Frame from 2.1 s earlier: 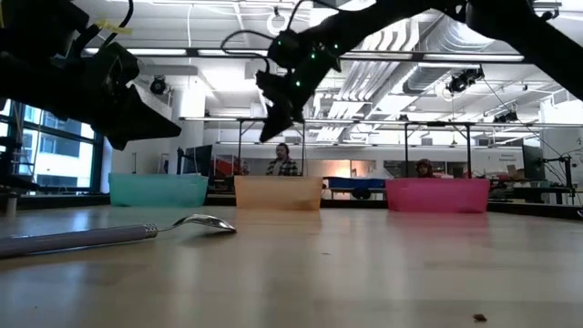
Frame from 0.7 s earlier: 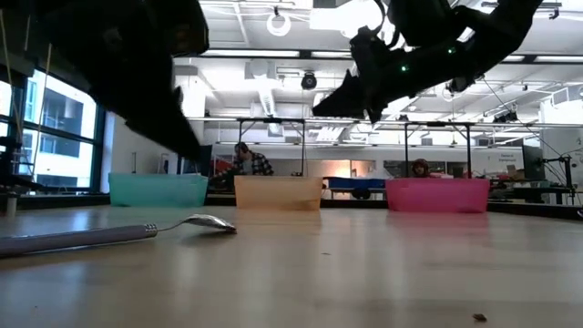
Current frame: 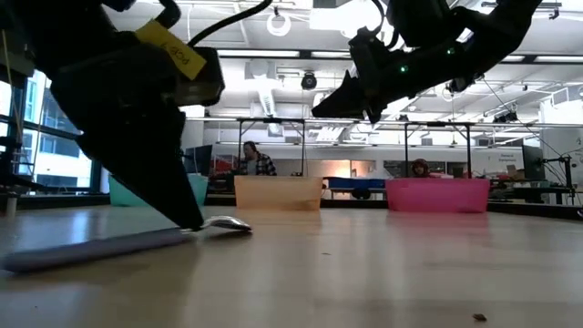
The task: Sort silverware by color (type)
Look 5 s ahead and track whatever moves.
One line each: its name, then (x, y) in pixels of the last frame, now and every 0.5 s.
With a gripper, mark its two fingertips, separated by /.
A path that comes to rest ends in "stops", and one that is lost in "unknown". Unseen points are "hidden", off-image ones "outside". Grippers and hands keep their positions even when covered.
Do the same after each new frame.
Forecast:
spoon with lavender handle: (123, 245) (141, 248) (159, 244) (176, 230) (189, 196) (222, 117) (249, 67) (255, 80) (282, 83) (394, 115) (431, 168)
robot's left gripper: (193, 229)/(196, 230) (209, 226)/(218, 220) (227, 235)/(236, 233) (229, 235)/(229, 235) (233, 203)/(233, 202) (266, 81)/(266, 80) (272, 34)/(272, 33) (272, 39)/(272, 38) (236, 58)/(236, 48) (210, 86)/(209, 79) (210, 87)/(209, 80)
robot's right gripper: (313, 113)/(313, 113) (313, 113)/(313, 113) (313, 114)/(313, 114) (314, 117)/(314, 117) (326, 128)/(326, 128) (316, 96)/(315, 102) (235, 40)/(239, 67) (227, 75)/(228, 77) (263, 100)/(263, 101) (396, 135)/(396, 135) (440, 180)/(440, 180)

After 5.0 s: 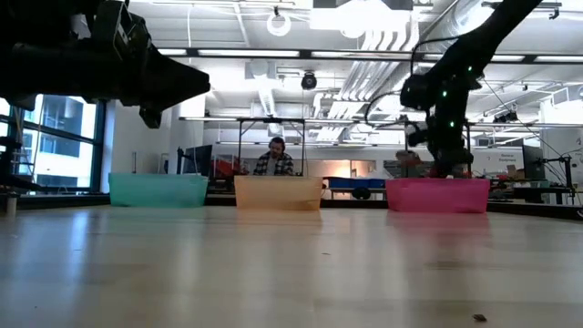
utensil with brown handle: hidden hidden hidden hidden hidden hidden hidden hidden hidden (195, 151) (269, 147)
robot's left gripper: (210, 87)/(209, 80) (210, 87)/(209, 80) (209, 103)/(208, 98) (224, 138)/(224, 136) (113, 154)/(109, 146) outside outside outside (34, 223)/(34, 223) (219, 147)/(219, 147) (291, 129)/(291, 129)
robot's right gripper: (440, 180)/(440, 180) (439, 196)/(438, 193) (402, 158)/(402, 158) (375, 154)/(375, 154) (358, 130)/(358, 130) (360, 133)/(360, 133) (364, 139)/(364, 139) (364, 139)/(364, 139) stops

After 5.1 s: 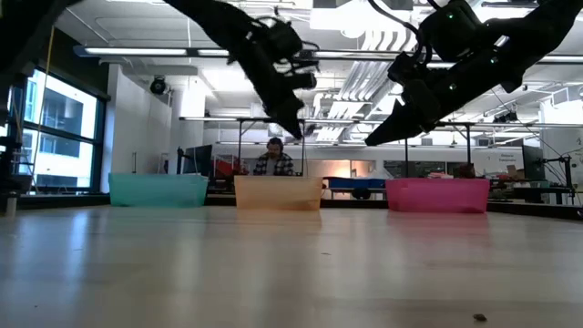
utensil with brown handle: (283, 147) (281, 180) hidden hidden hidden hidden hidden hidden hidden hidden hidden
dark blue metallic spoon: hidden hidden hidden hidden hidden hidden hidden (575, 220) (571, 224) (570, 230) (495, 208)
robot's left gripper: (297, 135)/(297, 135) (292, 173)/(292, 174) (293, 171)/(294, 173) (284, 140)/(284, 140) (262, 112)/(262, 112) (257, 113)/(257, 113) (256, 111)/(256, 111) (254, 107)/(254, 107) (249, 100)/(249, 100) (247, 96)/(247, 96) (272, 105)/(272, 105)
robot's right gripper: (366, 143)/(366, 143) (366, 142)/(366, 142) (366, 143)/(366, 143) (384, 153)/(384, 153) (484, 159)/(484, 159) outside outside outside outside outside (500, 217)/(500, 217)

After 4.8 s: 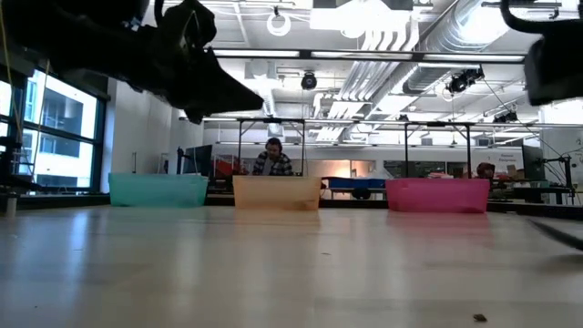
dark blue metallic spoon: (567, 239) (387, 162) (281, 41) (260, 12) (261, 12) (244, 52) (196, 117) hidden hidden hidden hidden
robot's left gripper: (261, 104)/(261, 104) (246, 74)/(246, 73) (236, 51)/(230, 39) outside outside (267, 54)/(267, 53) (189, 137)/(189, 138) (165, 162)/(165, 162) (156, 183)/(156, 184) (182, 158)/(183, 159) (231, 115)/(231, 115)
robot's right gripper: outside (370, 155)/(370, 155) (249, 4)/(249, 4) outside outside (279, 5)/(283, 7) (375, 95)/(376, 95) (389, 92)/(389, 92) (389, 92)/(389, 92) (399, 125)/(399, 125) (369, 126)/(369, 126)

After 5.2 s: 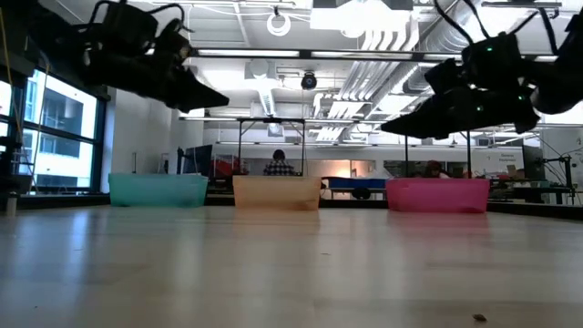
robot's left gripper: (230, 102)/(230, 102) (196, 95)/(196, 95) (177, 85)/(177, 85) (166, 94)/(166, 94) (162, 92)/(162, 92) (161, 89)/(161, 89) (160, 92)/(160, 92) (160, 97)/(160, 97) stops
robot's right gripper: (381, 128)/(381, 128) (403, 116)/(403, 116) (410, 108)/(410, 108) (410, 99)/(410, 99) (422, 78)/(422, 78) (442, 92)/(442, 92) (440, 113)/(440, 113) stops

